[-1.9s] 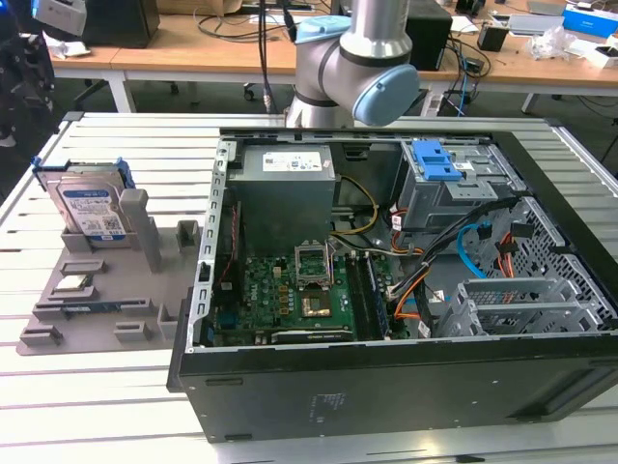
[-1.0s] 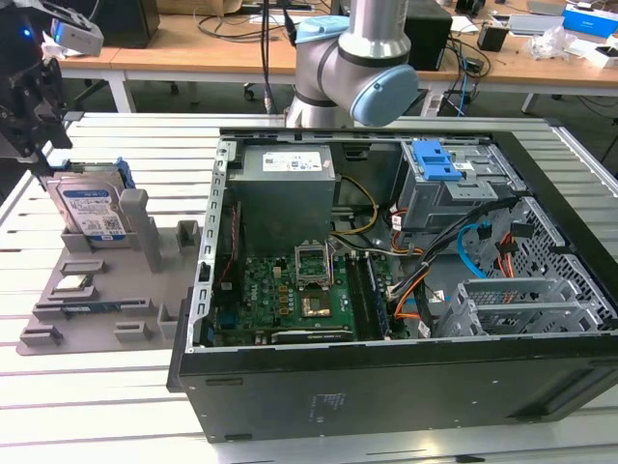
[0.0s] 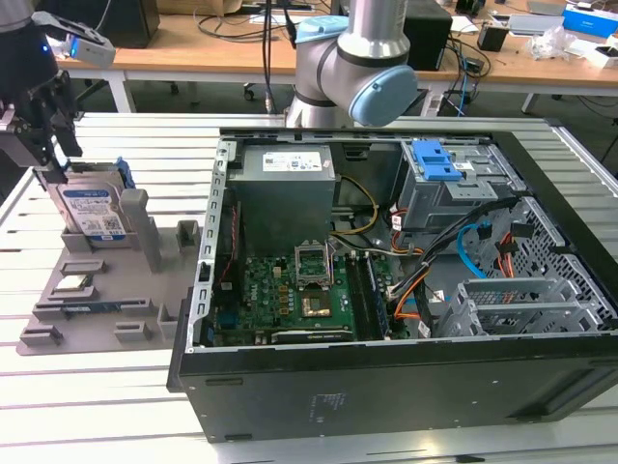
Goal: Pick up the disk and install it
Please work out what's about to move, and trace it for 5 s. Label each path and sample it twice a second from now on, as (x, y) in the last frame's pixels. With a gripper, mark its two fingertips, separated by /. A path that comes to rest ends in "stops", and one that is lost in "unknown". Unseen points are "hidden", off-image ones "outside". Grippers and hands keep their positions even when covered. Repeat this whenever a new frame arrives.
gripper: (73, 159)/(60, 184) (77, 166)/(63, 190) (79, 171)/(66, 195) (81, 175)/(68, 199) (83, 179)/(70, 203) (85, 182)/(72, 207) (85, 183)/(73, 208) (83, 190)/(77, 203) stops

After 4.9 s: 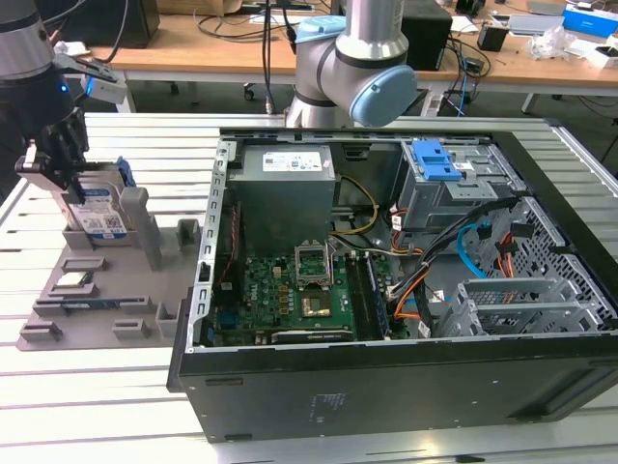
hard disk in blue caddy: (93, 202) (93, 202) (93, 202) (92, 200) (90, 195) (89, 192) (88, 188) (86, 184) (85, 181) (84, 178) (83, 174)
gripper: (84, 191)/(77, 204) (84, 191)/(77, 205) (84, 192)/(78, 205) (83, 189)/(76, 203) (80, 184)/(74, 197) (78, 180)/(71, 193) (77, 176)/(70, 189) (75, 172)/(68, 185) (73, 168)/(66, 182) (71, 164)/(64, 177) (69, 160)/(61, 173)

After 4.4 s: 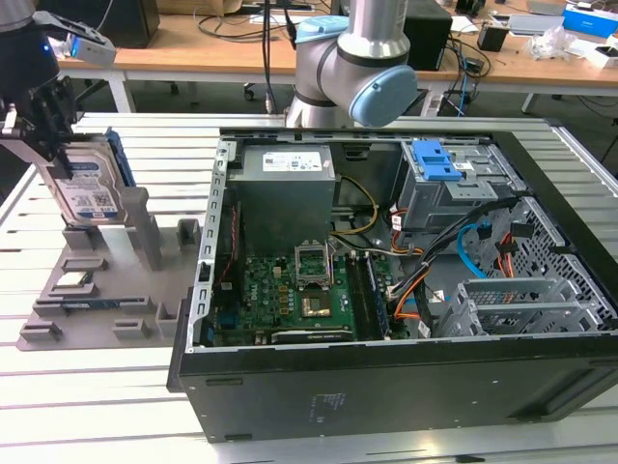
hard disk in blue caddy: (84, 179) (83, 175) (82, 171) (81, 167) (79, 163) (78, 159) (76, 155) (75, 150) (74, 146) (72, 141) (70, 136)
gripper: (71, 165)/(64, 178) (70, 161)/(62, 174) (68, 157)/(60, 170) (66, 153)/(58, 166) (64, 149)/(56, 161) (61, 143)/(53, 156) (59, 139)/(51, 152) (57, 135)/(49, 148) (55, 131)/(47, 144) (53, 125)/(44, 138) (51, 121)/(42, 134)

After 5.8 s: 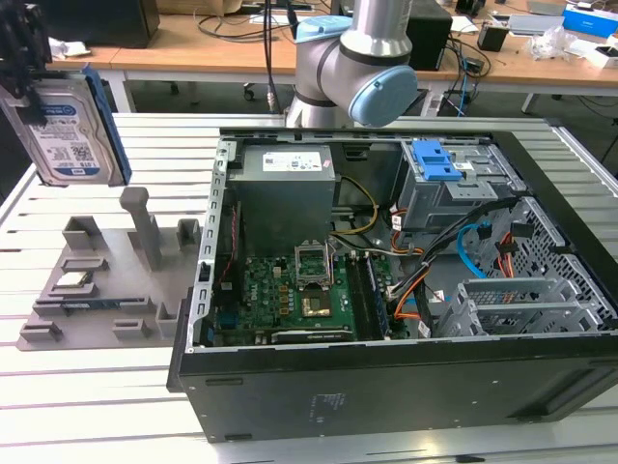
hard disk in blue caddy: (68, 129) (66, 124) (64, 120) (61, 113) (58, 106) (56, 99) (54, 91) (51, 85) (48, 78) (46, 71) (43, 64)
gripper: (47, 112)/(38, 124) (45, 107)/(35, 119) (43, 102)/(33, 114) (40, 95)/(30, 107) (36, 86)/(25, 98) (33, 79)/(22, 91) (29, 71)/(18, 83) (26, 64)/(15, 76) (23, 58)/(12, 69) (20, 50)/(8, 62) (16, 42)/(4, 53)

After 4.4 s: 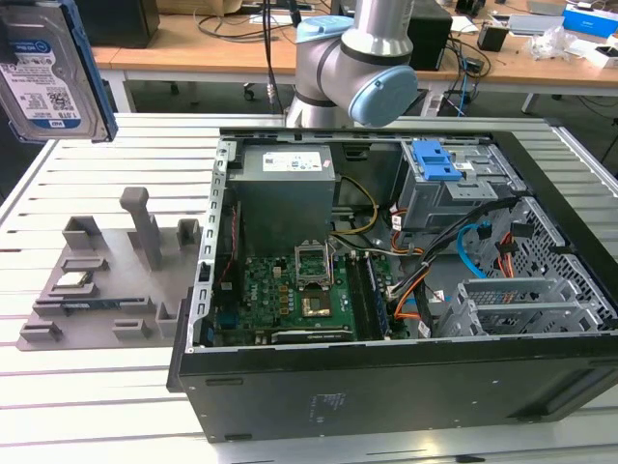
hard disk in blue caddy: (46, 72) (44, 65) (41, 58) (39, 51) (36, 44) (34, 37) (32, 30) (29, 23) (27, 17) (27, 16) (36, 15)
gripper: (20, 51)/(9, 63) (17, 44)/(5, 55) (14, 37)/(2, 48) (11, 28)/outside (7, 20)/outside (3, 10)/outside outside outside outside outside outside

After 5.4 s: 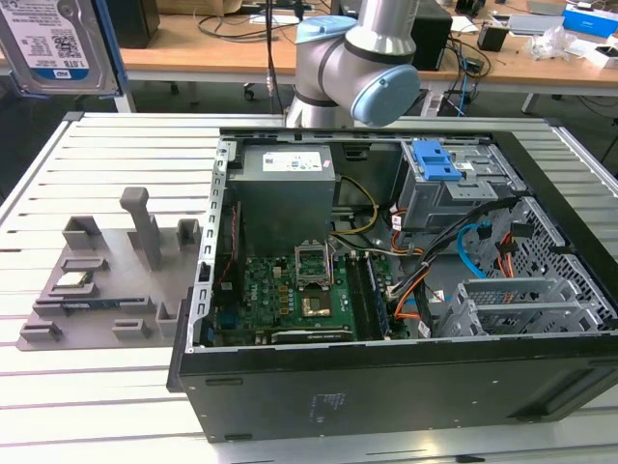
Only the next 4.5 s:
hard disk in blue caddy: (56, 15) (76, 15) (106, 16) (130, 17) (147, 17) (165, 17) (186, 18) (210, 18) (228, 18) (238, 18)
gripper: outside outside outside outside outside outside/(140, 0) outside/(170, 1) outside/(193, 2) outside/(211, 3) outside/(233, 3)

